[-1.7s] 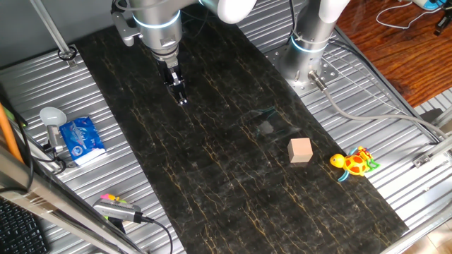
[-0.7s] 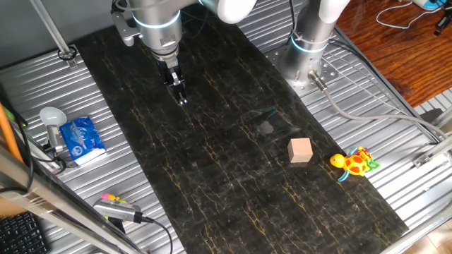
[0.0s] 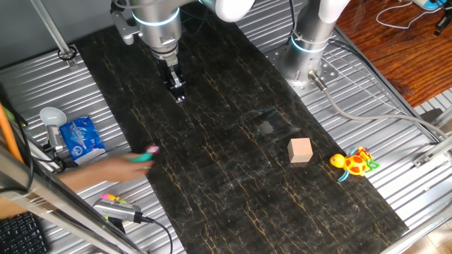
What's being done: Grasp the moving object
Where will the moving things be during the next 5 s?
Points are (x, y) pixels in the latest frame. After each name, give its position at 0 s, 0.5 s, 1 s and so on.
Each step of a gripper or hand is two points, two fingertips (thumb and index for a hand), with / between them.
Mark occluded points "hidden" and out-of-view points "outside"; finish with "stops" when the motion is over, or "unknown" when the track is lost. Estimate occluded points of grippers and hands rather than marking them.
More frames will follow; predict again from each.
teal wind-up dolphin toy with ball: (144, 156) (149, 156) (154, 156) (160, 156) stops
hand with bare forearm on the left: (141, 155)/(153, 163) (146, 154)/(158, 163) (151, 152)/(163, 162) (155, 151)/(167, 162) (147, 147)/(167, 166) (141, 145)/(167, 170) outside outside outside outside outside
gripper: (178, 100)/(170, 86) (175, 96)/(173, 92) stops

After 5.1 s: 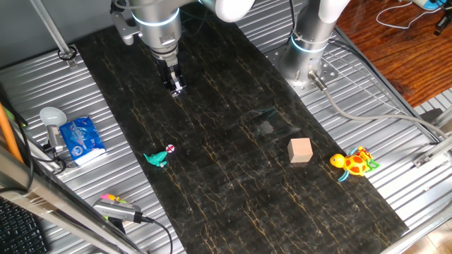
hand with bare forearm on the left: outside outside (82, 174)/(92, 181) (114, 164)/(130, 171) (122, 162)/(141, 169) (124, 162)/(142, 169) (131, 161)/(147, 166) (137, 159)/(151, 163) (136, 159)/(151, 165) (137, 159)/(152, 163) (102, 168)/(113, 173)
hand with blue sleeve on the right: outside outside outside outside outside outside outside outside (176, 199)/(179, 193) (152, 188)/(154, 175) (156, 167)/(164, 163)

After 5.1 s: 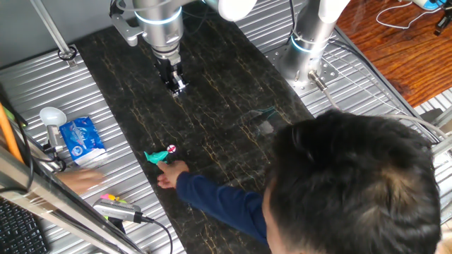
teal wind-up dolphin toy with ball: (160, 155) (159, 155) (237, 231) hidden hidden (315, 253) (323, 253) (311, 251) (307, 250) (308, 250) (303, 250)
hand with blue sleeve on the right: (158, 163)/(168, 162) (159, 153)/(167, 152) (234, 222)/(227, 207) outside outside (334, 252)/(333, 246) (331, 253)/(328, 248) (324, 252)/(322, 243) (317, 252)/(315, 246) (317, 252)/(319, 246) (312, 252)/(312, 247)

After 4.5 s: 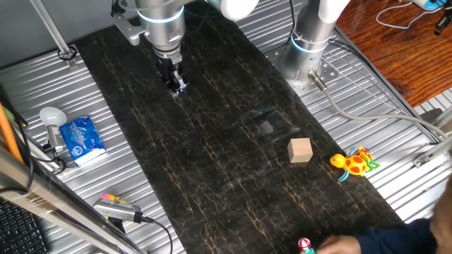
teal wind-up dolphin toy with ball: (308, 250) (303, 250) (298, 251) (292, 251) (288, 243) (274, 214) (211, 144) (202, 141) (203, 141) (203, 142) (200, 136)
hand with blue sleeve on the right: (317, 252)/(319, 246) (312, 252)/(312, 247) (308, 252)/(306, 247) (303, 253)/(300, 248) (296, 243)/(297, 235) (276, 219)/(273, 203) (214, 149)/(213, 135) (202, 147)/(202, 127) (208, 153)/(211, 135) (214, 159)/(220, 143) (206, 144)/(209, 130)
hand with blue sleeve on the left: outside outside outside outside (291, 245)/(282, 241) (270, 219)/(263, 210) outside outside outside outside outside

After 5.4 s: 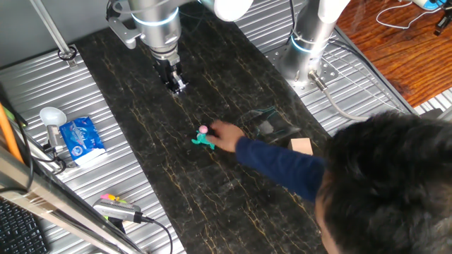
teal wind-up dolphin toy with ball: (203, 138) (203, 137) (198, 131) (193, 122) (197, 122) (200, 125) (199, 125) (197, 125) (193, 127) (182, 132) (185, 132)
hand with blue sleeve on the right: (208, 138)/(211, 125) (249, 209)/(253, 200) (274, 253)/(278, 246) outside outside outside outside outside outside outside outside
gripper: (174, 94)/(174, 94) (174, 93)/(174, 93) (174, 94)/(174, 94) (174, 98)/(173, 97) (181, 114)/(174, 108) (186, 122)/(179, 116) (187, 119)/(178, 111) (188, 119)/(177, 113) (188, 118)/(176, 111) (188, 118)/(178, 109) (183, 126)/(176, 118)

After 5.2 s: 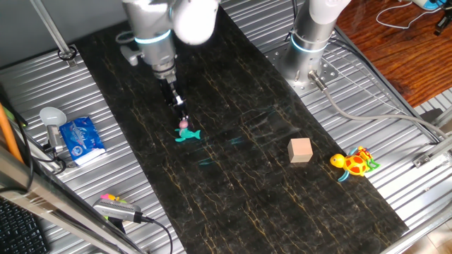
gripper: (183, 126)/(176, 118) (185, 123)/(177, 115) (187, 117)/(179, 108) (186, 117)/(178, 108) (178, 108)/(168, 100) (176, 105)/(164, 98) stops

